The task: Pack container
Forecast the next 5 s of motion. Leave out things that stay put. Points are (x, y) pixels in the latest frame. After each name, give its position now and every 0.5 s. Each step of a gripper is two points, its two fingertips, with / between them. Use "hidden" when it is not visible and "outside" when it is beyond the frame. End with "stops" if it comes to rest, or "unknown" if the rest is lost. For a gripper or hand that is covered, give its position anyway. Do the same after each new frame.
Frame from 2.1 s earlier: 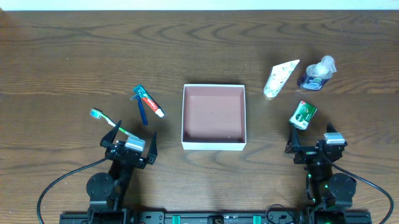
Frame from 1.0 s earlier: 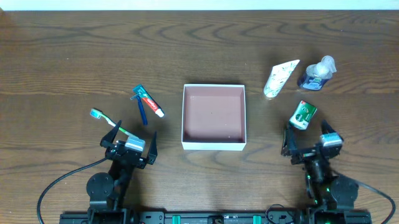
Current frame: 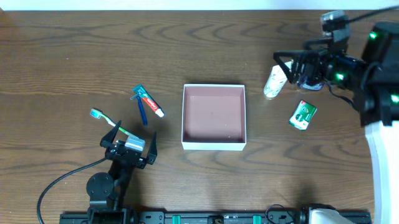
white lotion tube: (279, 78) (279, 78) (280, 78) (281, 79) (278, 70) (236, 76) hidden hidden hidden hidden (192, 90)
robot's right gripper: (275, 54)/(302, 46) (262, 61)/(291, 71) (275, 61)/(292, 72) (285, 69)/(285, 69) (295, 65)/(295, 65) (240, 77)/(240, 77) (200, 92)/(200, 92) (195, 89)/(196, 88) (184, 90)/(206, 84) (214, 64)/(244, 61) (323, 38)/(353, 50)

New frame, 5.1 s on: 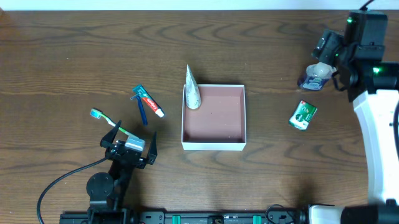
blue pump soap bottle: (317, 75) (317, 75) (312, 71) (312, 71) (309, 68) (282, 63) (235, 84) (222, 91) (218, 95) (215, 97) (214, 98)
robot's right gripper: (325, 41)/(355, 53) (310, 52)/(336, 57) (311, 60)/(325, 62) (313, 56)/(325, 57) (317, 53)/(322, 54) (288, 43)/(294, 42) (237, 68)/(243, 66) (224, 80)/(230, 79) (216, 84)/(221, 82) (212, 85)/(216, 83) (210, 87)/(215, 85)

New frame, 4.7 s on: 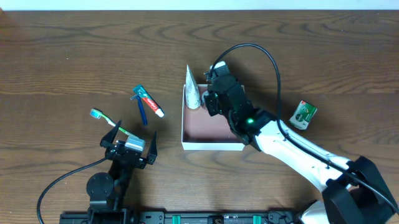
green soap box: (303, 115) (303, 115) (303, 115) (303, 115) (303, 115) (303, 115) (301, 114) (299, 112) (295, 110) (272, 94) (250, 89)
robot's right gripper: (211, 87)/(215, 85) (206, 86)/(218, 81) (199, 83)/(222, 74) (264, 64)/(302, 65) (304, 97)/(332, 115) (293, 106)/(317, 123) (291, 107)/(311, 121) (295, 109)/(307, 117) (294, 107)/(303, 114) (273, 79)/(282, 84) (236, 88)/(246, 90)

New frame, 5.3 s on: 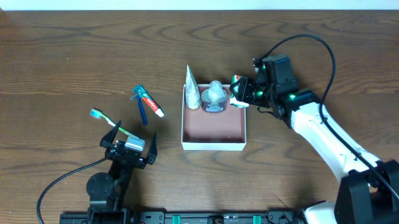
green soap box: (239, 91) (223, 109) (213, 121) stops
robot's left gripper: (125, 118)/(158, 130) (125, 118)/(158, 130) (125, 118)/(158, 130) (125, 118)/(158, 130) (125, 118)/(158, 130) (118, 118)/(152, 128) (122, 127)/(154, 133) (134, 112)/(163, 112) (127, 121)/(152, 110) (118, 137)/(133, 122) (120, 136)/(124, 132)
robot's right gripper: (234, 88)/(244, 91) (230, 89)/(246, 94) (253, 82)/(271, 88) (290, 107)/(315, 120) (331, 96)/(354, 120) (337, 99)/(356, 125) stops

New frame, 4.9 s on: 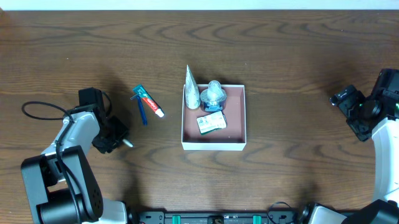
green and white toothbrush: (110, 129) (107, 132) (138, 113) (211, 107) (224, 128) (216, 133) (213, 138) stops
robot's left gripper: (120, 136)/(127, 129) (120, 136)/(121, 135) (129, 92)/(130, 92) (208, 120)/(208, 121) (212, 128)/(212, 129) (203, 115)/(205, 135) (207, 106)/(219, 136) (126, 83)/(162, 91) (118, 94)/(147, 87) (135, 111)/(160, 103) (130, 110)/(152, 101)

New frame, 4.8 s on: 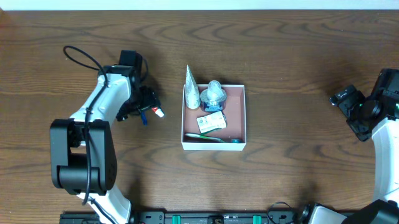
blue razor: (140, 108) (140, 108) (139, 109) (132, 89) (149, 80) hidden (221, 140) stops
robot's left gripper: (133, 108)/(157, 98) (134, 110)/(152, 103) (144, 105)/(145, 105) (144, 107)/(145, 107) (153, 75)/(154, 75) (215, 113)/(215, 114) (221, 111)/(224, 134) (223, 103)/(230, 134) (127, 70)/(158, 74) (142, 95)/(163, 88) (146, 106)/(166, 99)

